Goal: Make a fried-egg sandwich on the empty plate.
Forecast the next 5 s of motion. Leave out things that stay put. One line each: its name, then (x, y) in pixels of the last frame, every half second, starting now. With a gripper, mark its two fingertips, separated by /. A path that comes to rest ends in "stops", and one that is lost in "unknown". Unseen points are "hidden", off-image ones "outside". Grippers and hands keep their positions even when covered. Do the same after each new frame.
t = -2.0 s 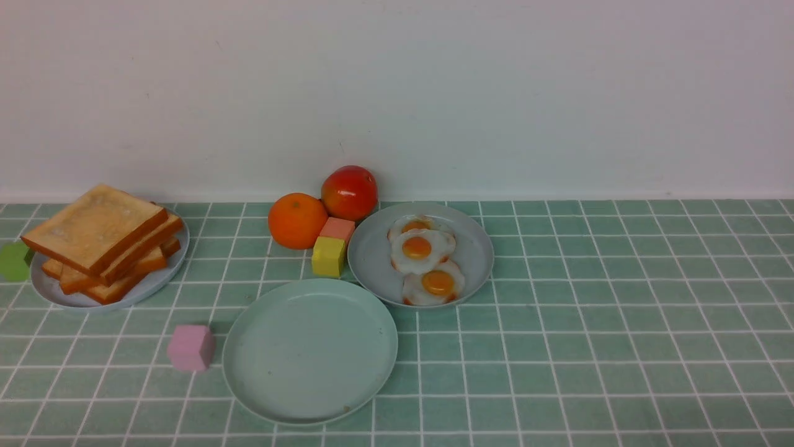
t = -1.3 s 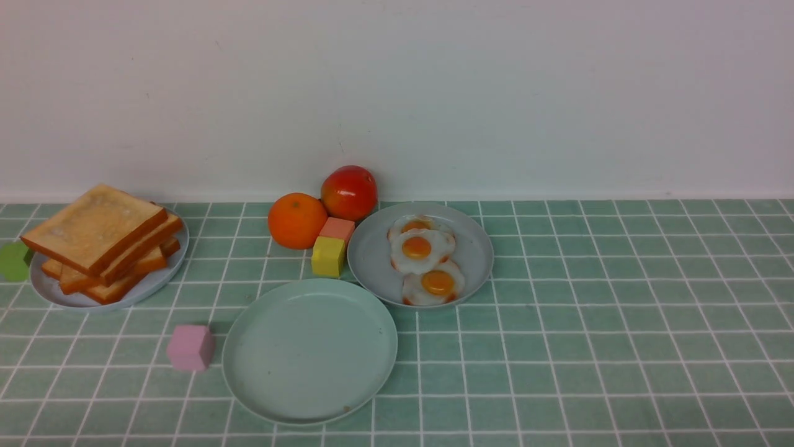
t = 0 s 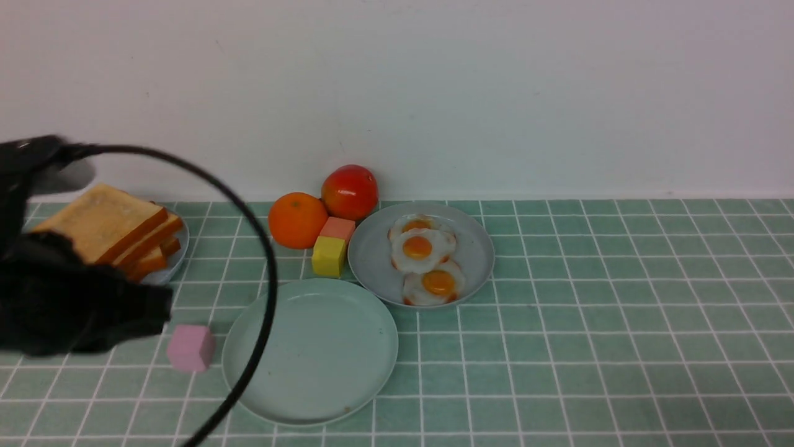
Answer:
slice of toast: (94, 230) (94, 230) (94, 230) (94, 232) (94, 232) (94, 234) (96, 237) (121, 249) (199, 289) (277, 328) (308, 345)
robot's left gripper: (154, 319)/(154, 319) (152, 218)/(152, 218) (62, 222)/(92, 232) (88, 254)/(128, 267) (93, 250)/(122, 258) (89, 249)/(127, 258) (80, 242)/(119, 253) (94, 252)/(124, 260) (120, 221)/(127, 222) (305, 361)/(311, 366) (314, 361)/(328, 375)
robot's right gripper: outside outside outside outside (789, 383)/(792, 380) (789, 383)/(792, 379) (786, 385)/(789, 380) (785, 385)/(789, 380) (783, 382)/(788, 376) (782, 369)/(787, 363) (777, 376)/(791, 359)

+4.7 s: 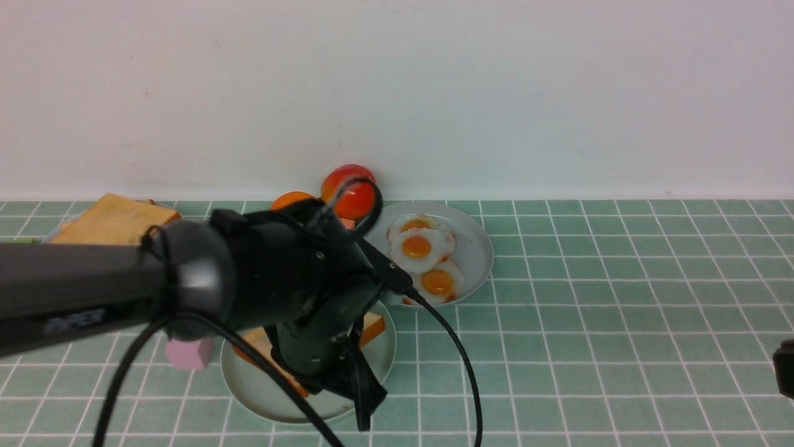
fried egg: (421, 250) (421, 250) (421, 250) (421, 250) (421, 250) (420, 250) (415, 235) (407, 212) (308, 322) (306, 333) (309, 338)
robot's left gripper: (313, 371)/(319, 375) (310, 344)/(343, 376) (284, 256)/(290, 259) (195, 315)/(195, 315) (210, 291)/(210, 291) (210, 291)/(210, 291) (210, 291)/(210, 291) (191, 308)/(192, 308) (161, 317)/(163, 318) (162, 321)/(165, 322) (166, 353)/(170, 354)
robot's right gripper: (782, 370)/(787, 363) (715, 348)/(744, 323) (522, 286)/(550, 287) (454, 246)/(480, 259) (439, 227)/(468, 244) (429, 239)/(455, 255) (433, 242)/(446, 251) (438, 198)/(443, 201) (329, 291)/(334, 293) (328, 308)/(335, 311) (385, 265)/(413, 274)

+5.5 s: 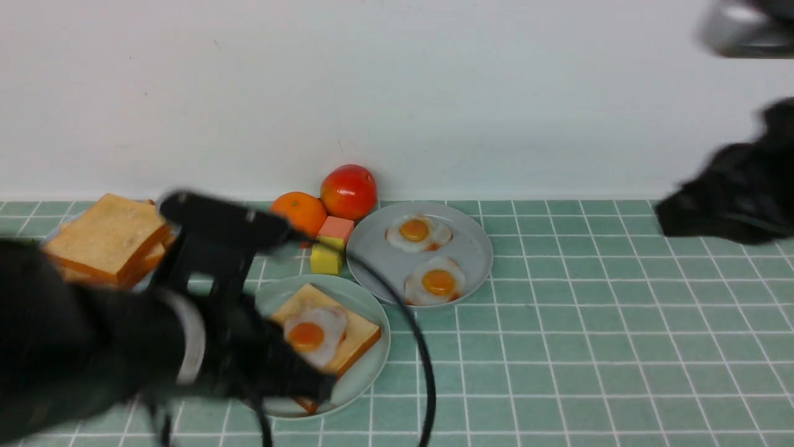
slice of toast: (110, 237) (110, 237) (110, 239) (107, 240) (161, 266) (228, 300) (295, 334) (310, 341) stops
robot's left gripper: (275, 358)/(275, 358) (159, 236)/(160, 237) (94, 243)/(136, 253) (104, 260)/(135, 270) (104, 258)/(110, 260) (221, 289)/(227, 292) (309, 361)/(315, 366) (310, 361)/(325, 373) (313, 328)/(345, 351) (297, 332)/(297, 332) (279, 441)/(279, 441)
robot's right gripper: (653, 218)/(657, 217) outside outside (782, 238)/(789, 236) (779, 239)/(787, 237) (776, 242)/(785, 238) (776, 261)/(786, 256) (775, 263)/(786, 258) (783, 267)/outside outside outside

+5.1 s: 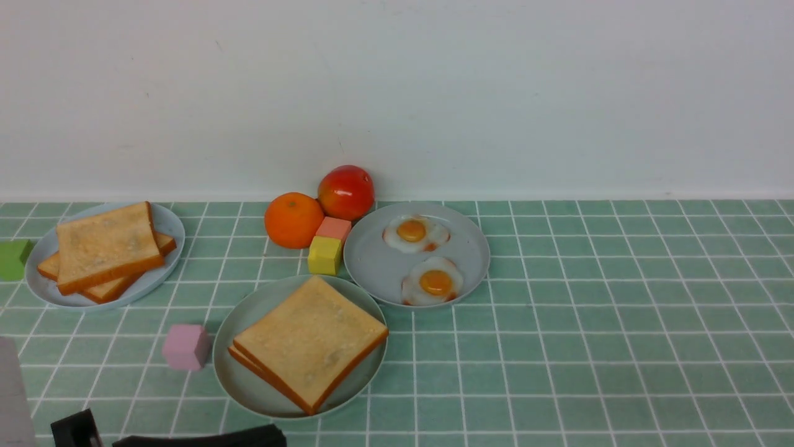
robot's left gripper: (278, 446)/(278, 446) outside outside outside outside outside (37, 382)/(37, 382) outside stops

